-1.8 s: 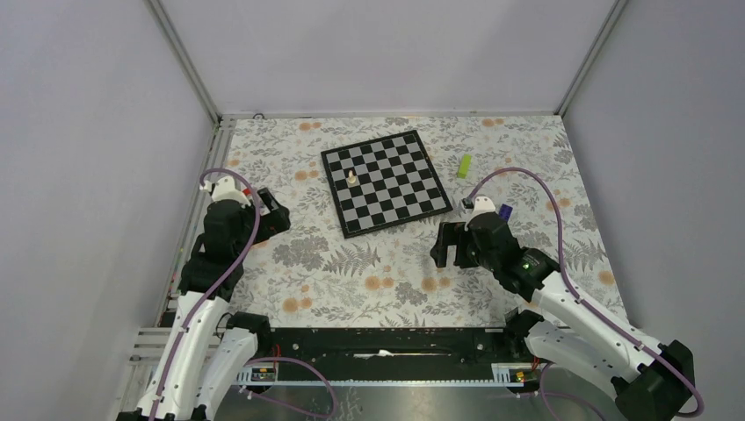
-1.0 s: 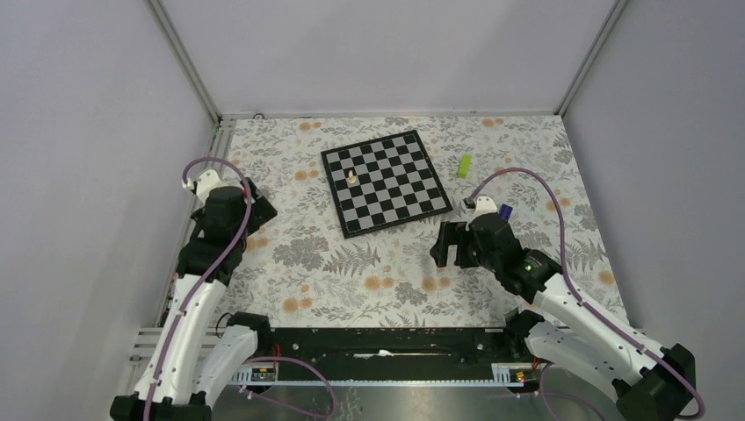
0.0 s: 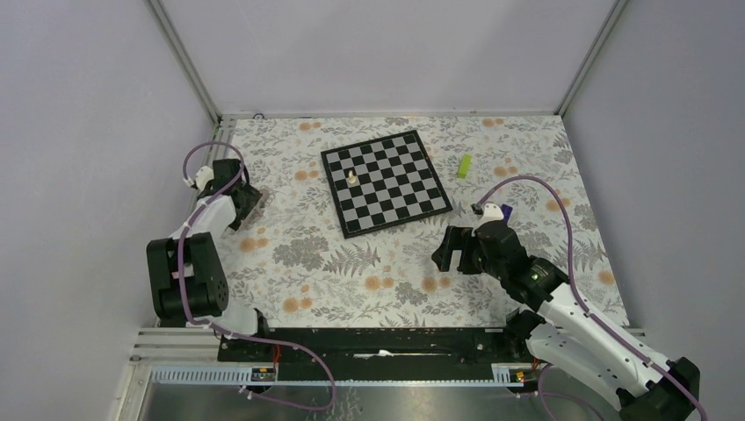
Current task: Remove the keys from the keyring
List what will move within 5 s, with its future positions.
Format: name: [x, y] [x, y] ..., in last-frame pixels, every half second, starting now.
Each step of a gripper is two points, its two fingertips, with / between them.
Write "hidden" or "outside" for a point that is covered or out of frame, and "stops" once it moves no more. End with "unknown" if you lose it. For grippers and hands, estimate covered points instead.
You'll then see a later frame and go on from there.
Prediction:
metal keyring holder with red handle and tagged keys: [246, 209] [246, 209] [246, 209] [246, 209] [246, 209] [246, 208] [247, 208] [247, 209] [268, 196] [304, 204] [341, 213]
robot's left gripper: [239, 219]/[251, 201] [242, 201]/[252, 187] [247, 202]/[254, 192] [246, 202]/[252, 191] [248, 206]/[255, 196] [252, 202]/[256, 195] [254, 200]/[255, 198] [255, 199]/[255, 199] [257, 179]/[257, 179] [284, 162]/[284, 162] [338, 180]/[338, 180]
robot's right gripper: [433, 255]/[462, 256] [432, 259]/[462, 261] [430, 260]/[460, 262] [430, 260]/[459, 262] [430, 259]/[459, 262] [431, 260]/[460, 263] [431, 260]/[460, 263] [431, 260]/[460, 263] [433, 257]/[462, 260] [443, 244]/[471, 243] [444, 244]/[461, 229]

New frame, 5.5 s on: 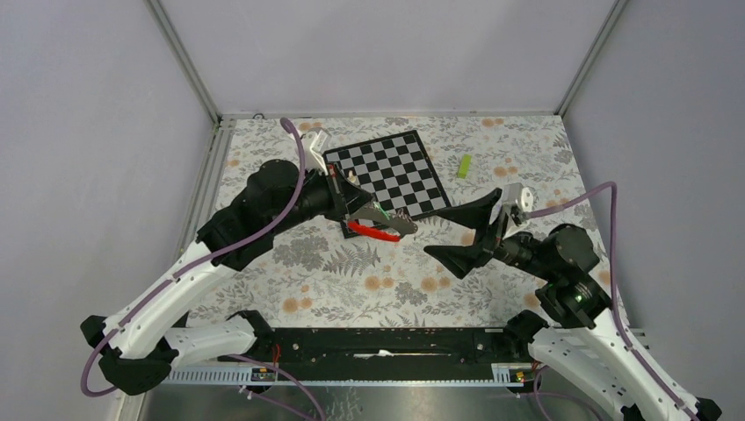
metal keyring holder with red handle and tagged keys: [382, 223] [393, 221] [396, 227] [395, 236] [402, 238] [407, 235] [406, 234] [410, 236] [410, 246] [398, 248] [400, 248]
robot's left gripper: [374, 195]/[374, 195] [393, 199]/[393, 199] [400, 200]/[400, 200] [404, 205]/[404, 205] [404, 204]/[405, 204] [397, 197]/[416, 203] [403, 206]/[412, 209] [407, 210]/[411, 212] [408, 217]/[412, 220] stops
robot's right gripper: [424, 245]/[435, 211] [404, 229]/[415, 190] [400, 228]/[405, 203] [401, 218]/[402, 216] [406, 219]/[407, 216] [412, 213]/[413, 211] [412, 207]/[413, 204] [414, 209]/[415, 207] [414, 221]/[415, 219] [413, 226]/[413, 224] [414, 226]/[414, 225]

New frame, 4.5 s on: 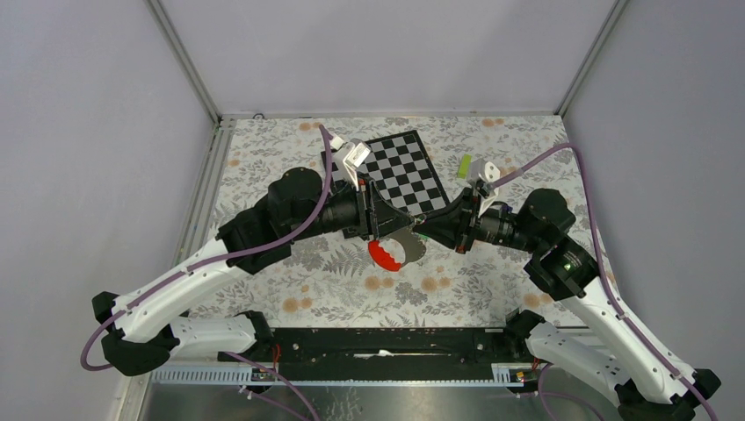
robot's left gripper: [410, 216]/[414, 219] [408, 218]/[412, 220] [405, 219]/[415, 225] [397, 217]/[411, 227] [391, 204]/[407, 217] [392, 211]/[402, 220] [398, 219]/[398, 220] [398, 222]/[398, 223] [395, 228]/[396, 229] stops
robot's right gripper: [413, 226]/[413, 224] [414, 226]/[415, 225] [416, 226]/[416, 226] [415, 227]/[415, 227] [410, 212]/[410, 212] [410, 210]/[410, 210] [410, 211]/[410, 211] [413, 216]/[413, 216] [411, 226]/[412, 223] stops

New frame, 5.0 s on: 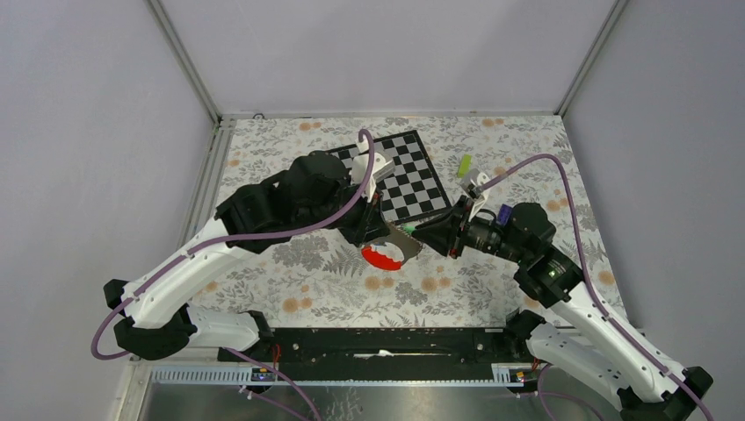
metal keyring holder with red handle and tagged keys: [390, 247] [385, 257] [377, 263] [383, 257] [391, 255] [391, 250] [398, 223] [405, 194] [413, 166] [418, 148] [419, 145]
robot's left gripper: [391, 231]/[391, 231] [387, 241]/[388, 242] [380, 252]/[380, 253] [377, 256]/[377, 257] [389, 259]/[388, 260] [391, 255]/[391, 256] [396, 237]/[395, 238] [404, 203]/[403, 204] [413, 179]/[413, 180] [415, 163]/[415, 164] [415, 161]/[416, 162]
robot's right gripper: [412, 232]/[415, 227] [422, 248]/[428, 233] [433, 258]/[439, 238] [428, 280]/[428, 253] [419, 286]/[415, 261] [419, 266]/[422, 246] [430, 255]/[436, 235] [428, 247]/[437, 222] [423, 220]/[437, 197] [421, 199]/[437, 177] [427, 185]/[438, 169]

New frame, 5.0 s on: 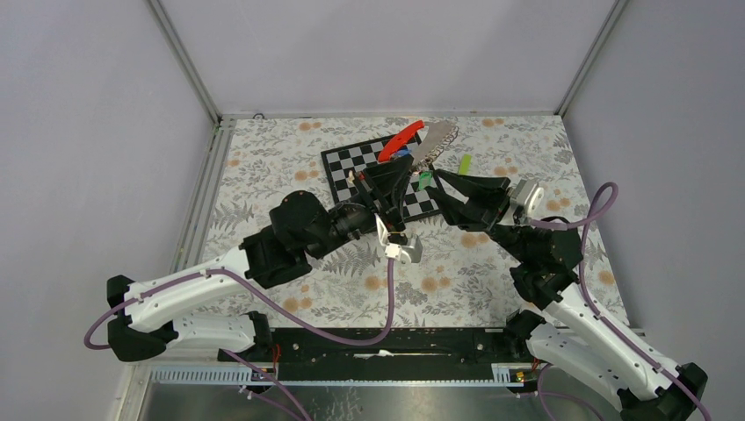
metal keyring holder with red handle and tagged keys: [419, 145] [420, 146] [420, 147] [420, 148] [421, 149] [421, 150] [418, 149] [414, 162] [421, 204] [417, 237] [427, 247]
robot's left gripper: [415, 161]/[416, 162] [416, 161]/[416, 162] [416, 162]/[416, 163] [416, 164]/[417, 165] [417, 164]/[417, 165] [417, 165]/[417, 166] [415, 163]/[415, 164] [408, 170]/[409, 171] [389, 182]/[401, 208] [371, 190]/[393, 240] [403, 189]/[419, 240]
robot's right gripper: [427, 185]/[438, 170] [428, 184]/[436, 172] [424, 181]/[431, 169] [425, 177]/[430, 169] [421, 176]/[426, 167] [423, 172]/[424, 171] [430, 176]/[430, 176] [433, 174]/[433, 174] [427, 189]/[428, 188] [430, 217]/[430, 216] [429, 229]/[429, 228]

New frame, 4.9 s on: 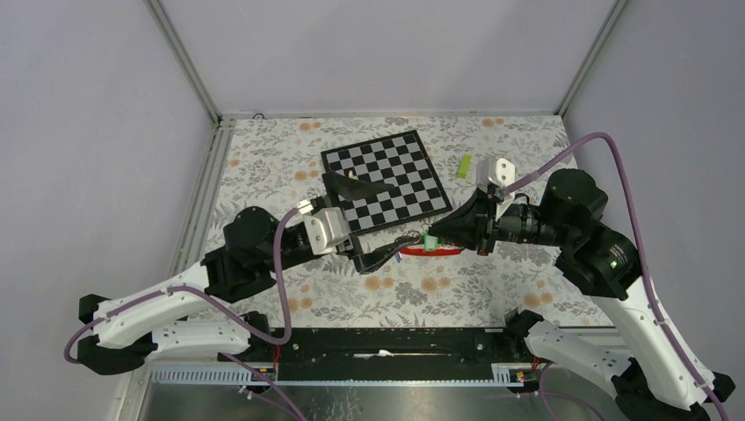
metal keyring holder with red handle and tagged keys: [427, 245] [426, 252] [425, 256] [430, 267] [436, 271] [437, 271] [438, 271] [438, 274] [430, 274] stops
robot's left gripper: [397, 188]/[415, 239] [426, 206]/[435, 244] [435, 216]/[442, 257] [440, 232]/[440, 273] [441, 242]/[440, 273] [444, 250]/[443, 273] [445, 262]/[444, 267] [441, 264]/[440, 269] [435, 264]/[434, 269] stops
robot's right gripper: [428, 228]/[428, 227] [432, 231]/[432, 231] [432, 238]/[432, 238] [443, 252]/[443, 251] [441, 254]/[441, 254] [443, 256]/[443, 255] [443, 255]/[443, 255] [444, 260]/[444, 259] [443, 261]/[443, 261] [435, 264]/[435, 263] [433, 261]/[433, 260]

